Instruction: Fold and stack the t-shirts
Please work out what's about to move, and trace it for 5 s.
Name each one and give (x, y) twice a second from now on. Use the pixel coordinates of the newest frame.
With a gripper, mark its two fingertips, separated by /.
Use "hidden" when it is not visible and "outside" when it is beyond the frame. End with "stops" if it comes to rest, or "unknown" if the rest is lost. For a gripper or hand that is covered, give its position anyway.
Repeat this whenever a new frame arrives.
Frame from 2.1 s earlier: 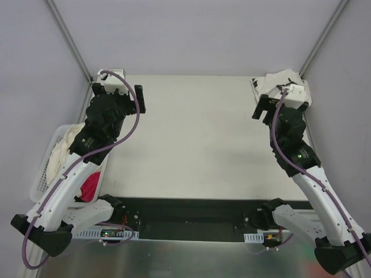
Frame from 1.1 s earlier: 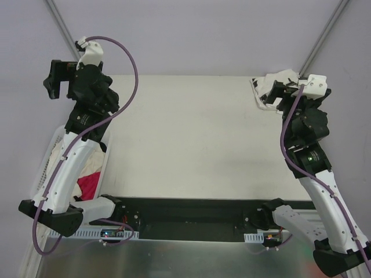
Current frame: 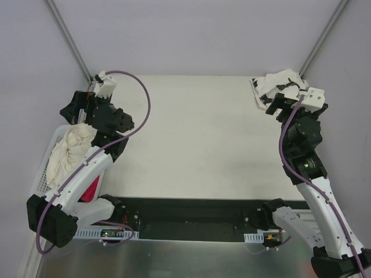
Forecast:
robot's left gripper: (59, 109)/(81, 109) (35, 60)/(69, 58) (66, 69)/(104, 77) (67, 115)/(96, 116) (67, 144)/(93, 138) (75, 139)/(95, 130) (77, 142)/(94, 132) (74, 145)/(88, 134) (81, 139)/(81, 138) (77, 138)/(83, 133) (74, 135)/(86, 128)
robot's right gripper: (278, 94)/(304, 100) (276, 94)/(302, 100) (276, 95)/(302, 101) (276, 95)/(302, 101) (275, 96)/(301, 102) (274, 102)/(299, 107) (274, 102)/(298, 107) (270, 102)/(294, 106) (266, 101)/(290, 105) (263, 100)/(287, 104) (262, 100)/(286, 104)

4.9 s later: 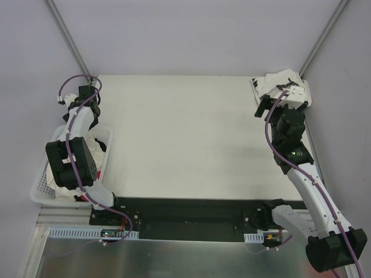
cream t-shirt: (74, 160) (74, 160) (74, 160) (74, 160) (74, 153) (78, 128) (99, 116) (125, 121) (146, 133) (149, 142) (150, 145)
robot's left gripper: (76, 135)/(85, 130) (75, 125)/(87, 118) (75, 125)/(87, 119) (82, 125)/(83, 125) (74, 117)/(75, 117) (51, 60)/(52, 59) (94, 42)/(95, 42) (170, 76)/(171, 77) (186, 86)/(186, 87) (188, 84)/(202, 100) (162, 105)/(179, 119)
robot's right gripper: (263, 100)/(286, 104) (261, 100)/(285, 104) (261, 100)/(284, 104) (260, 101)/(284, 104) (259, 102)/(282, 105) (254, 104)/(276, 106) (250, 104)/(272, 106) (242, 106)/(263, 106) (208, 116)/(223, 115) (204, 118)/(218, 115) (209, 115)/(226, 111)

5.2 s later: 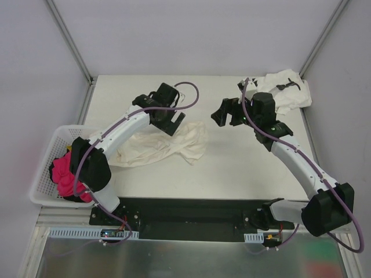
cream t-shirt: (150, 145) (150, 145) (150, 145) (150, 145) (150, 144) (150, 144) (153, 141) (162, 133) (170, 126) (175, 119) (179, 116)
robot's left gripper: (153, 120)/(170, 132) (136, 131)/(155, 138) (139, 136)/(157, 143) (143, 131)/(160, 137) (153, 128)/(155, 129) (154, 128)/(155, 128) (159, 117)/(160, 117) (199, 84)/(199, 84) (212, 78)/(213, 78) (206, 55)/(207, 56) (182, 33)/(183, 34)
robot's right gripper: (212, 115)/(229, 112) (223, 115)/(240, 112) (225, 115)/(242, 112) (225, 115)/(243, 113) (226, 114)/(243, 111) (227, 113)/(244, 111) (229, 114)/(246, 113) (230, 114)/(248, 113) (230, 113)/(247, 113) (226, 115)/(242, 116) (222, 116)/(238, 117)

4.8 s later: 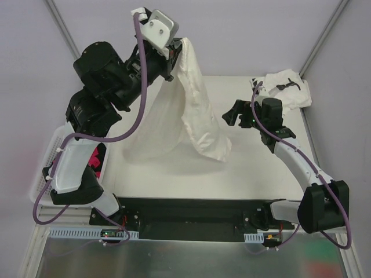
cream t-shirt: (177, 114) (184, 120) (177, 131) (174, 136) (173, 134) stops
robot's left gripper: (184, 39)/(185, 40) (180, 40)/(181, 40) (149, 51)/(149, 51) (148, 76)/(167, 82) (154, 118)/(175, 124) (149, 147)/(168, 155) (146, 152)/(161, 165) (154, 154)/(165, 169) (158, 158)/(165, 168) (160, 161)/(164, 167) (160, 163)/(162, 166)

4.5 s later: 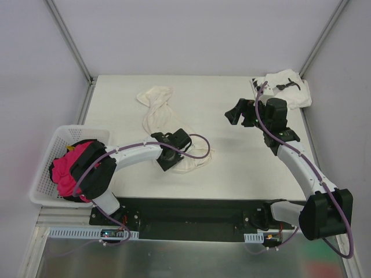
cream t-shirt: (172, 132) (172, 132) (172, 132) (172, 132) (172, 132) (173, 130) (175, 128) (175, 127) (175, 125) stops
robot's left gripper: (160, 161)/(164, 167) (160, 163)/(162, 166) (159, 162)/(162, 167) (161, 162)/(162, 164) (165, 159)/(165, 160) (173, 150)/(173, 150) (179, 123)/(179, 123) (168, 72)/(168, 72) (158, 44)/(159, 44) (156, 38)/(157, 39) (157, 39)/(158, 39)
robot's right gripper: (226, 114)/(242, 114) (226, 114)/(242, 114) (226, 114)/(242, 114) (225, 114)/(241, 114) (225, 114)/(241, 114) (225, 114)/(240, 115) (225, 115)/(240, 116) (224, 115)/(239, 116) (208, 123)/(220, 122) (181, 144)/(192, 140) (173, 152)/(184, 148)

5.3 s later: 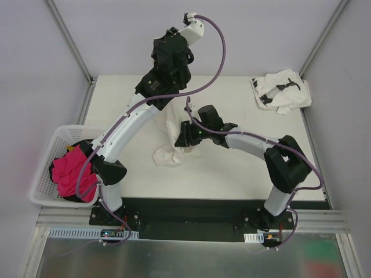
cream t-shirt: (173, 121) (181, 115) (193, 110) (200, 108) (198, 112) (194, 118) (191, 121) stops
robot's left gripper: (155, 39)/(156, 40) (153, 41)/(154, 42) (155, 50)/(155, 50) (154, 56)/(154, 57) (153, 57)/(154, 57) stops
robot's right gripper: (176, 145)/(180, 143) (199, 131)/(199, 131) (225, 113)/(225, 113) (238, 107)/(238, 107) (188, 127)/(188, 127) (189, 126)/(197, 126) (204, 125)/(212, 126) (210, 128)/(218, 130) (205, 131)/(213, 133) (208, 132)/(208, 132) (211, 118)/(211, 118)

